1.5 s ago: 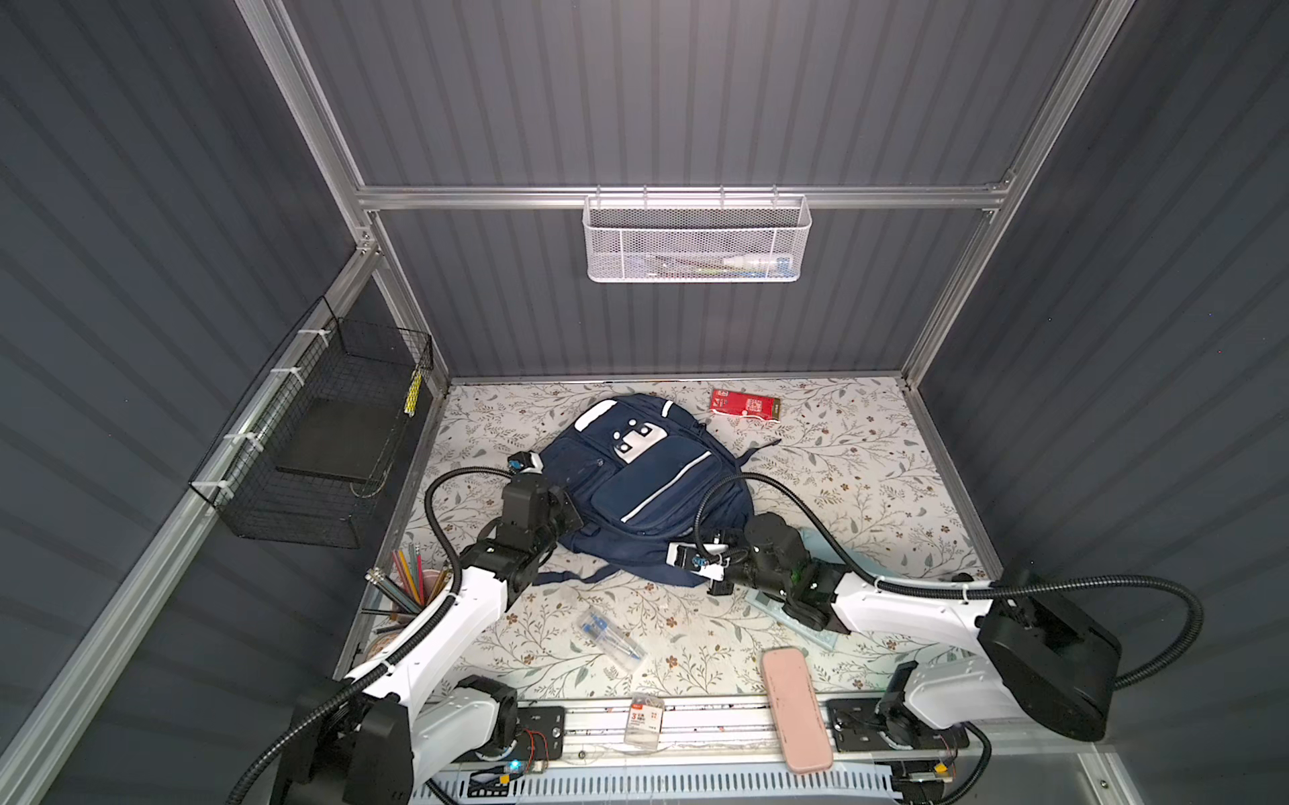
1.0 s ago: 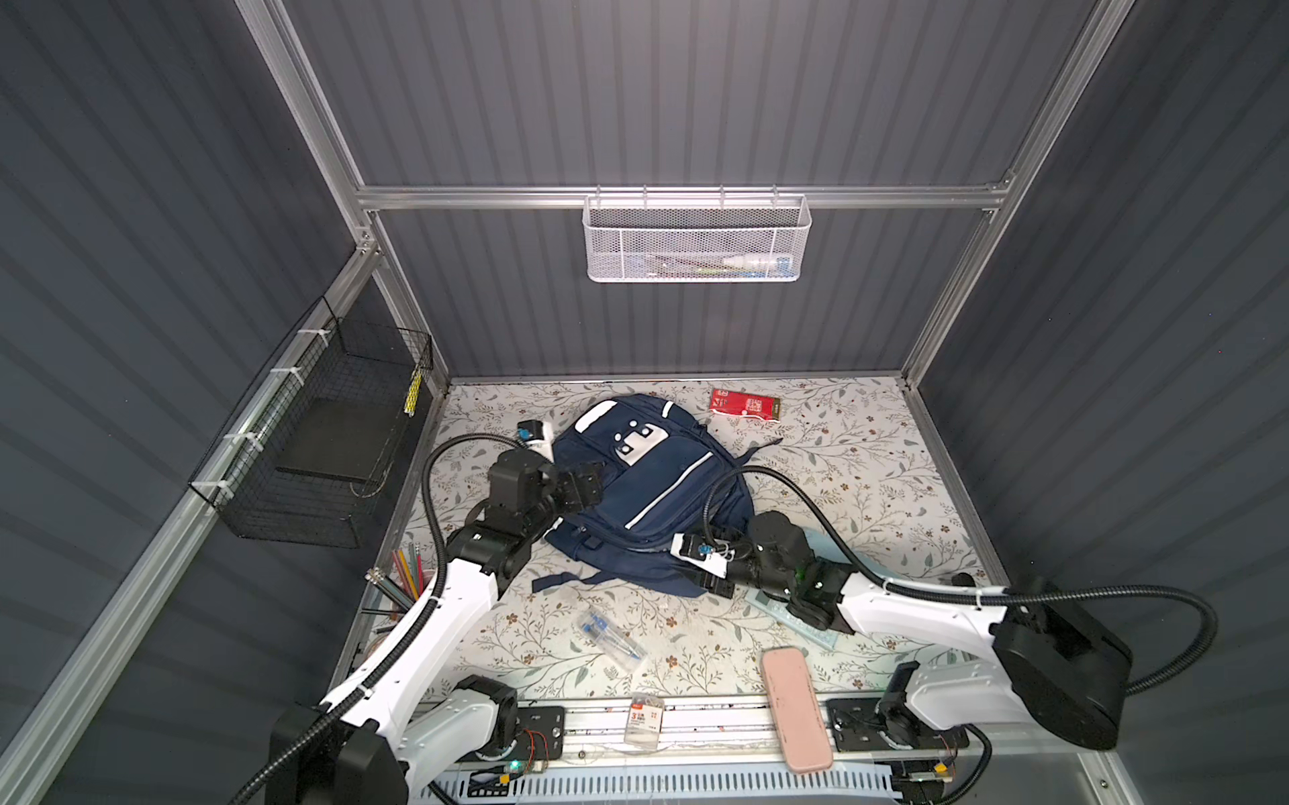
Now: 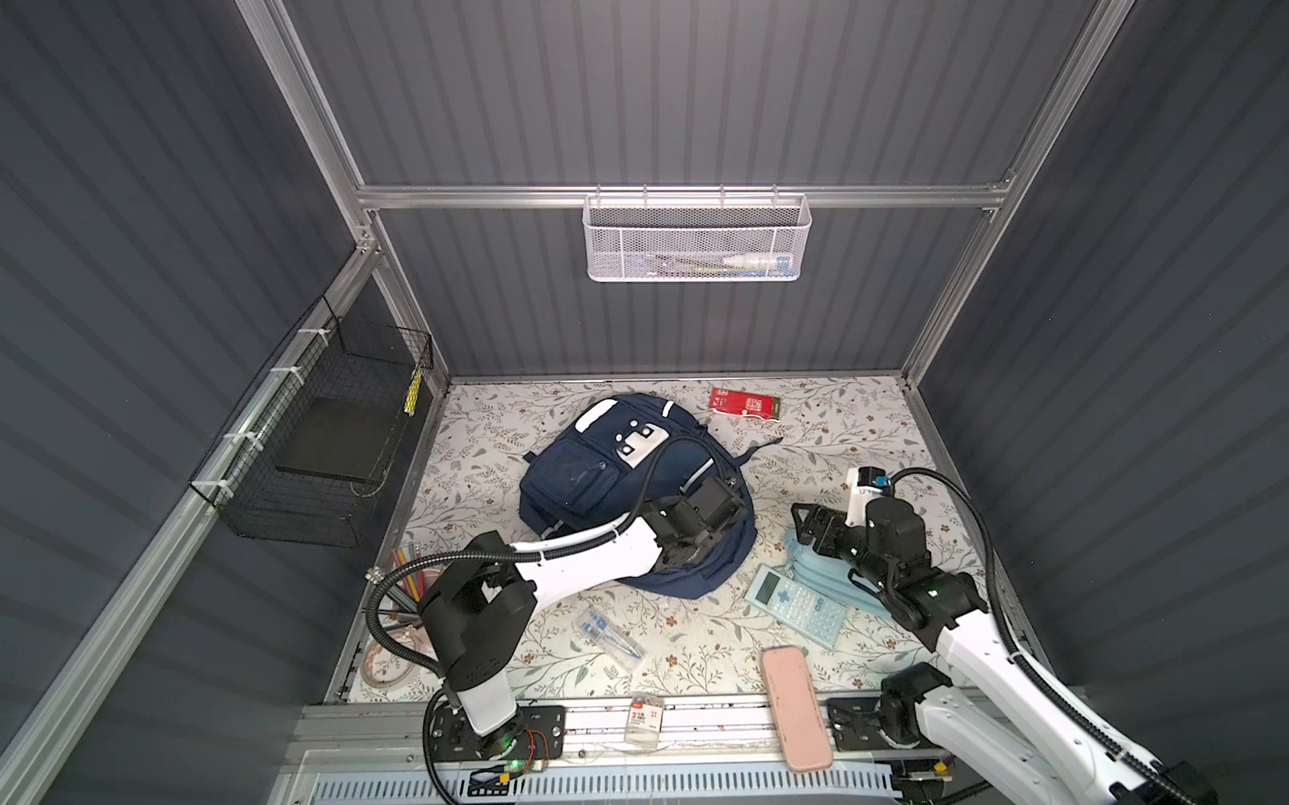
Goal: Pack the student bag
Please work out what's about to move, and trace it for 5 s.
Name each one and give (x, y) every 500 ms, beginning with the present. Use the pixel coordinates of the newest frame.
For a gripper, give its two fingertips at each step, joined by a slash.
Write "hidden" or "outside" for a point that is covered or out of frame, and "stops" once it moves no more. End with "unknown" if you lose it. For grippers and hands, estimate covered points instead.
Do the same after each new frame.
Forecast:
light blue pencil pouch: (852, 580) (854, 581) (857, 583) (855, 580) (836, 556) (736, 483) (697, 469) (713, 479) (728, 489) (720, 493) hidden
left gripper: (733, 503)/(737, 511) (718, 497)/(721, 505) (703, 491)/(705, 499) (695, 489)/(697, 497) (693, 488)/(695, 496) (681, 471)/(682, 479) (671, 460)/(671, 468) (676, 465)/(676, 473) (681, 470)/(681, 478) (683, 468)/(683, 476) (684, 452)/(684, 460)
right gripper: (798, 537)/(794, 507) (790, 546)/(787, 517) (782, 554)/(780, 527) (785, 554)/(785, 533) (789, 536)/(793, 522) (726, 497)/(731, 480) (683, 498)/(685, 477) (729, 512)/(731, 489) (778, 520)/(780, 499) (763, 515)/(762, 499) (712, 497)/(712, 484)

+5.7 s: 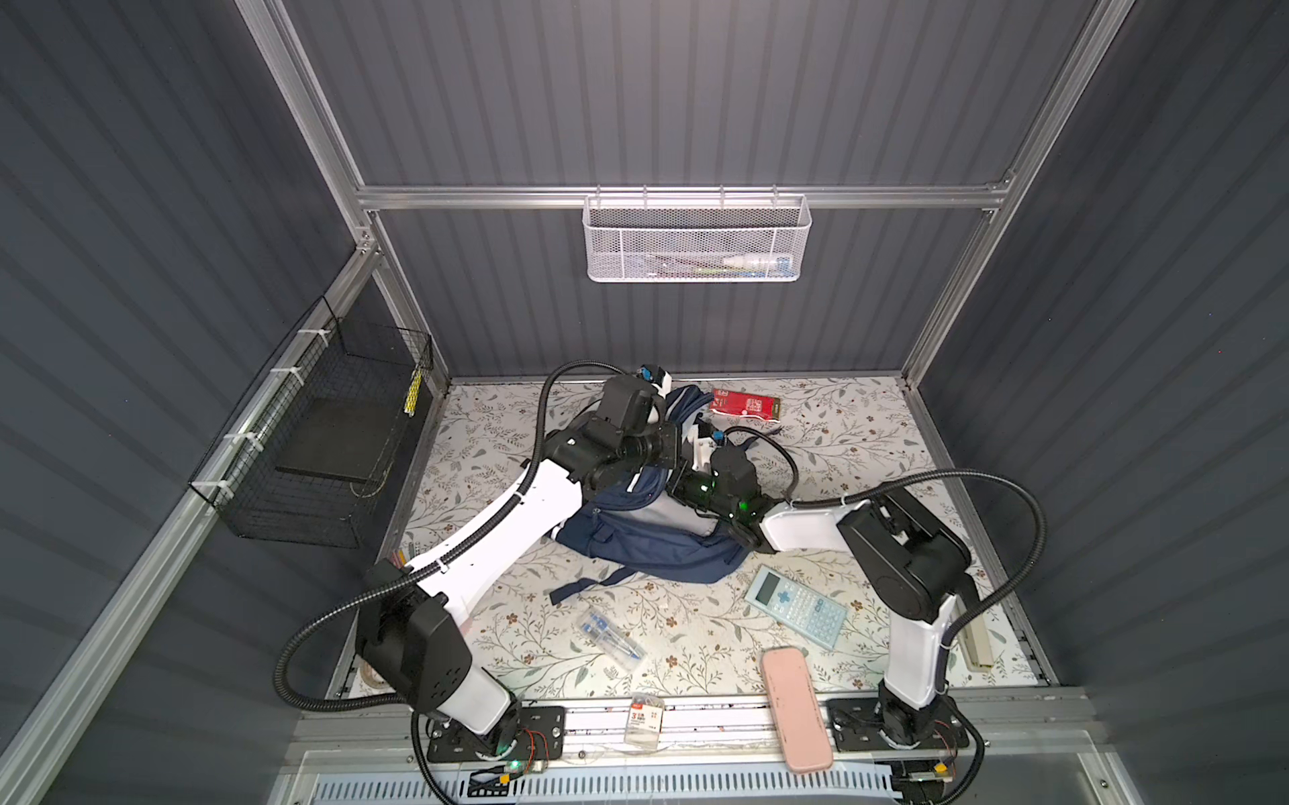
light blue calculator: (798, 606) (798, 606) (798, 606) (798, 606) (799, 603) (805, 591) (808, 580) (809, 569) (810, 569) (786, 528) (717, 474)
left gripper: (675, 443)/(675, 451) (675, 467)/(675, 475) (672, 473)/(672, 481) (670, 479)/(670, 487) (668, 483)/(668, 491) (667, 483)/(667, 491) (667, 482)/(667, 490) (667, 481)/(667, 489) (668, 481)/(668, 489) (668, 480)/(668, 488) (661, 472)/(661, 480)
right gripper: (671, 491)/(673, 479) (718, 514)/(707, 488) (737, 550)/(738, 526) (756, 587)/(769, 564) (771, 609)/(794, 588) (775, 593)/(802, 574) (781, 583)/(810, 564) (787, 578)/(819, 556) (791, 579)/(821, 557) (775, 544)/(798, 524) (705, 487)/(727, 472)

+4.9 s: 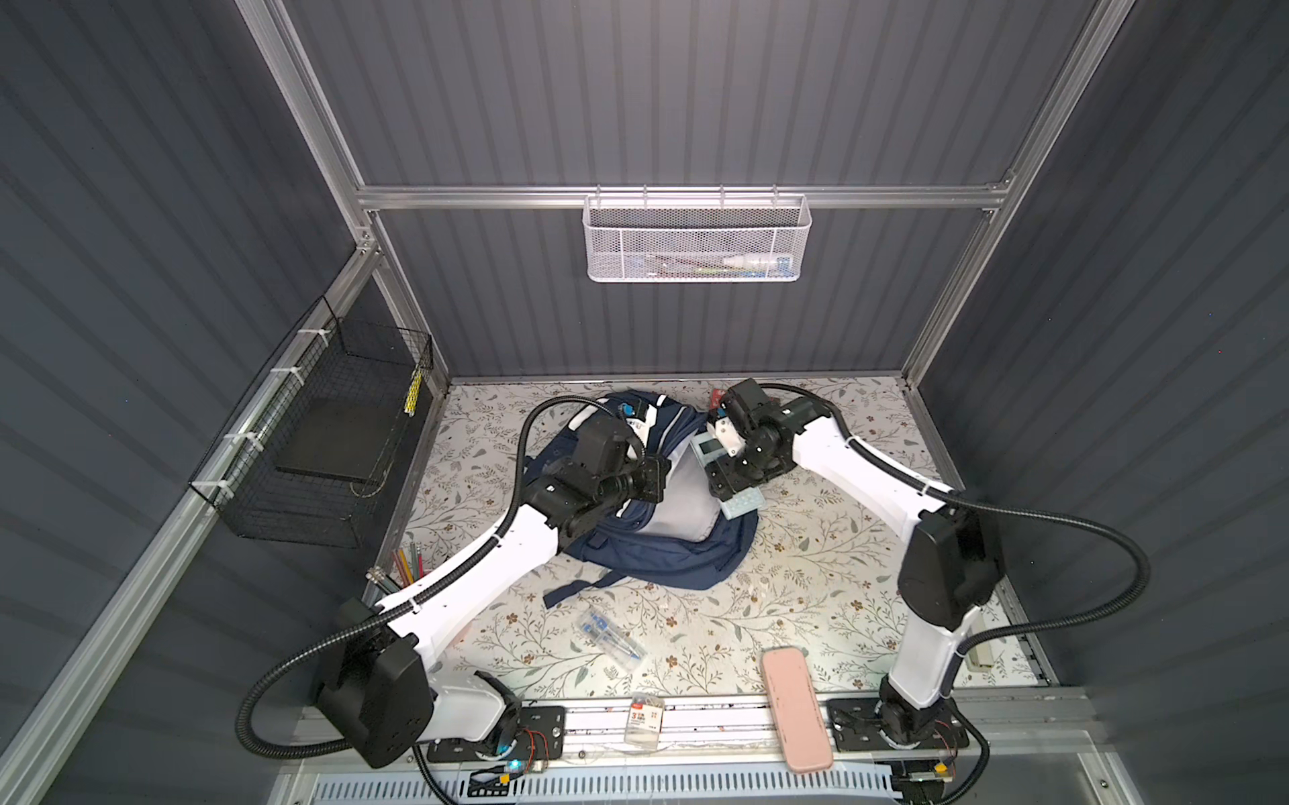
light blue calculator: (727, 475) (691, 473) (696, 478) (695, 482) (691, 485) hidden hidden hidden hidden hidden hidden
right gripper: (717, 489)/(739, 473) (673, 483)/(695, 469) (693, 485)/(703, 466) (700, 506)/(707, 484) (704, 512)/(709, 491) (698, 477)/(702, 458) (686, 464)/(690, 448) (696, 488)/(699, 469) (713, 520)/(714, 497) (729, 551)/(729, 525) (656, 613)/(668, 589)

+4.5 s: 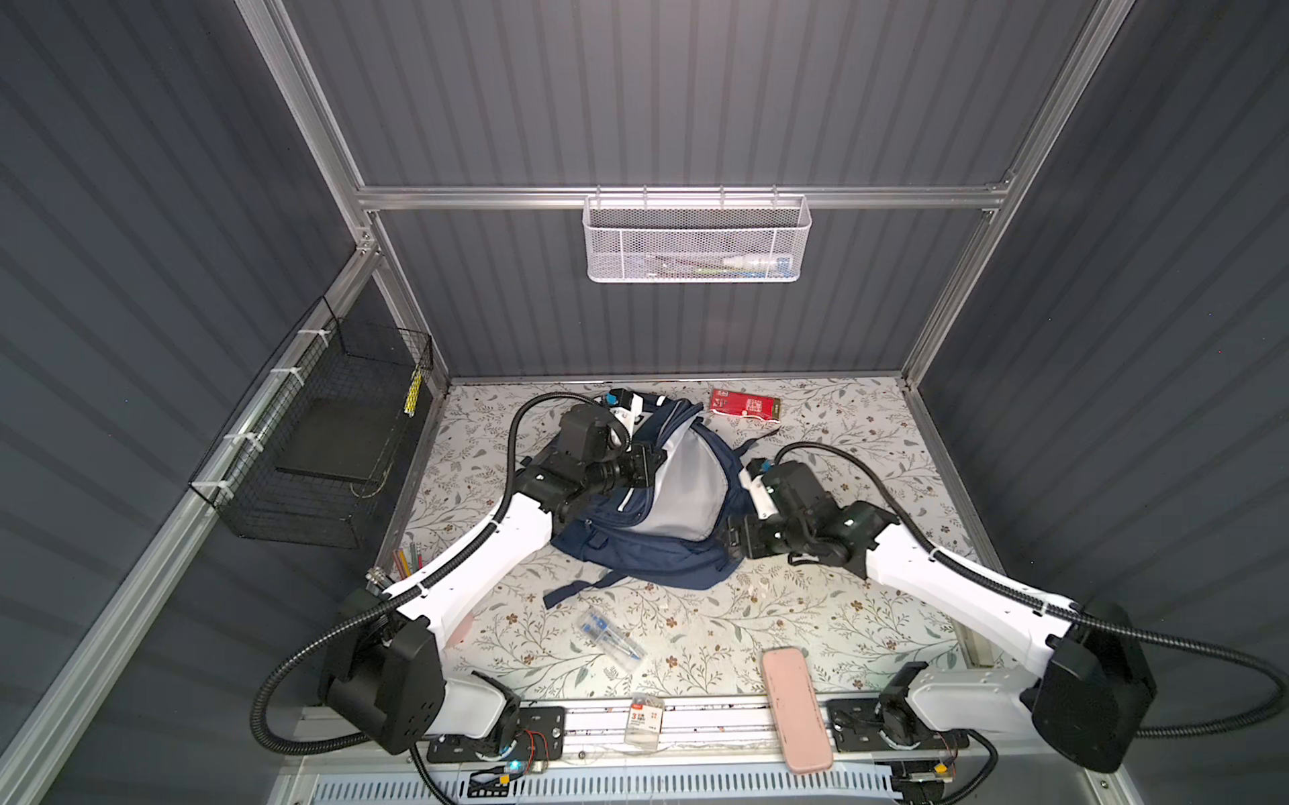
clear plastic stationery case: (612, 638) (612, 638) (612, 638) (612, 638) (641, 592) (678, 535) (699, 481) (684, 480) (679, 485) hidden hidden
left gripper: (657, 461)/(657, 469) (659, 462)/(659, 470) (661, 463)/(661, 471) (661, 463)/(661, 471) (660, 462)/(660, 470) (659, 460)/(659, 468) (659, 458)/(659, 466) (657, 459)/(657, 467) (670, 471)/(670, 479) (693, 489)/(693, 497) (614, 473)/(614, 491)
right gripper: (729, 551)/(729, 525) (656, 613)/(668, 589) (600, 660)/(619, 639) (607, 652)/(622, 635) (636, 604)/(651, 591) (671, 547)/(686, 538) (691, 490)/(707, 484) (677, 481)/(691, 472) (693, 490)/(700, 474) (723, 513)/(723, 491) (641, 574)/(637, 549)

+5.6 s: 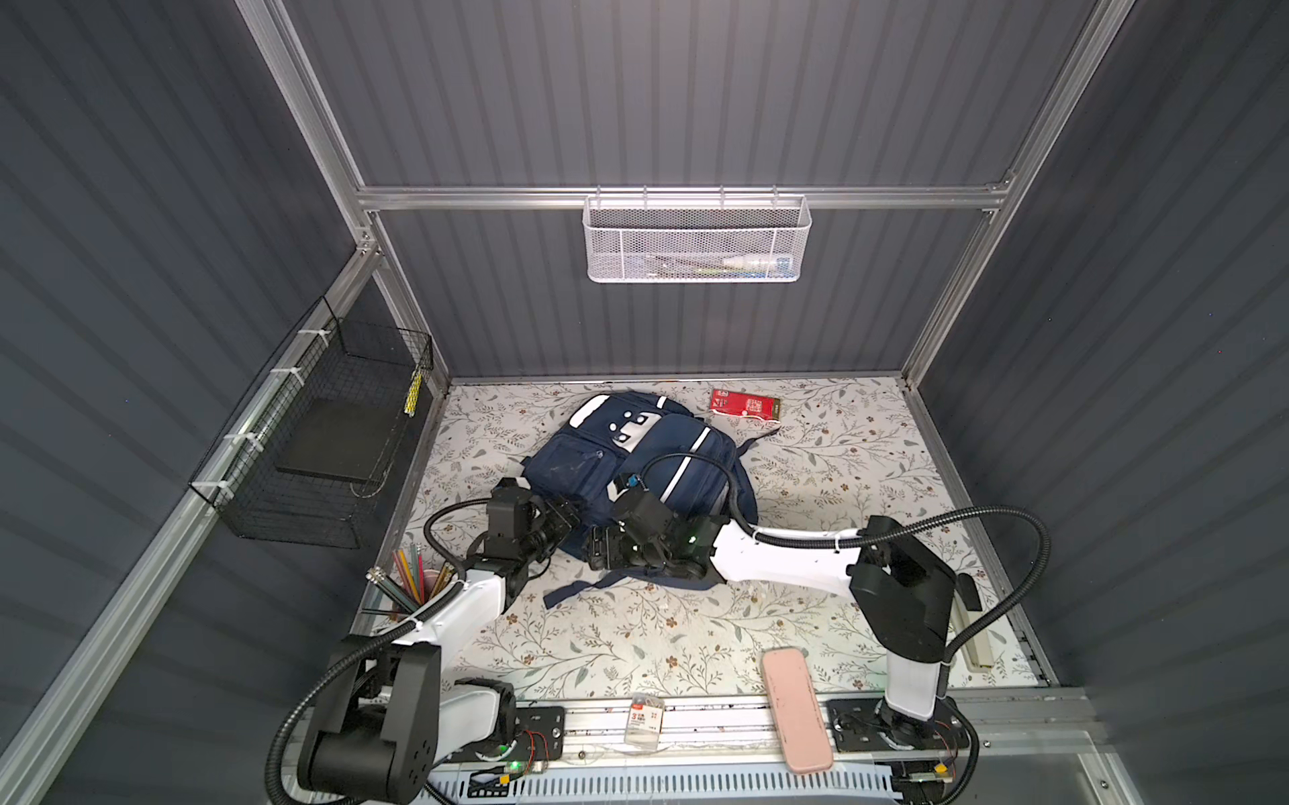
right gripper: (592, 559)/(592, 537) (598, 555)/(598, 537) (592, 547)/(594, 535) (594, 543)/(596, 535) (594, 543)/(596, 535) (594, 542)/(596, 534) (602, 545)/(604, 537) (612, 544)/(614, 536) (624, 545)/(626, 537) (647, 549)/(647, 541) (679, 549)/(679, 541)

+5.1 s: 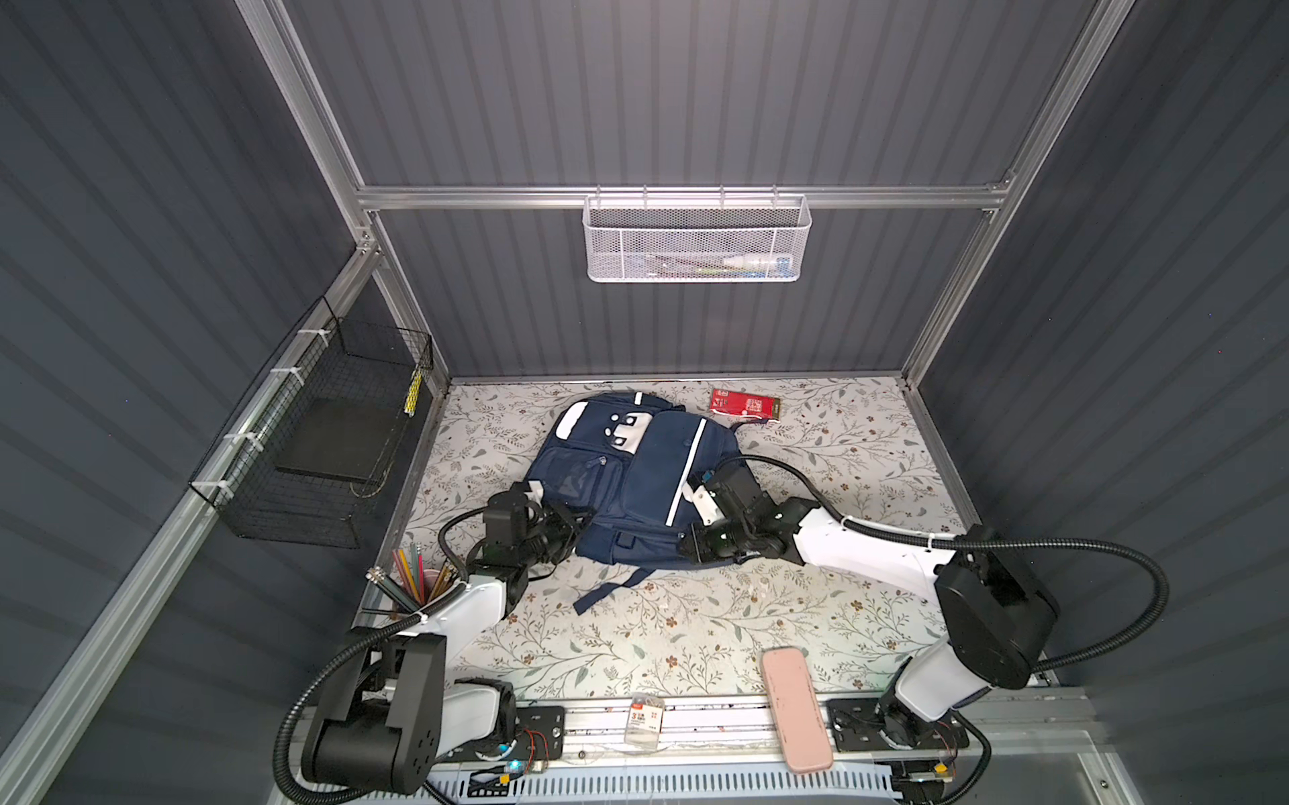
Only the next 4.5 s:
navy blue backpack: (637, 481) (634, 481) (610, 475) (607, 470) (607, 471) (608, 475) (610, 480) (606, 490) (600, 494) (610, 489)
left gripper: (584, 519)/(584, 527) (584, 519)/(584, 527) (570, 493)/(578, 509) (581, 517)/(586, 528) (590, 523)/(593, 532) (598, 523)/(600, 531) (586, 500)/(593, 512) (566, 494)/(578, 509) (565, 528)/(572, 540) (575, 535)/(579, 544)
right gripper: (683, 549)/(683, 541) (705, 557)/(703, 549) (624, 557)/(618, 545) (616, 557)/(612, 547) (648, 549)/(644, 540) (693, 537)/(691, 529) (690, 545)/(686, 533) (647, 560)/(642, 546) (620, 555)/(616, 543) (649, 550)/(646, 541)

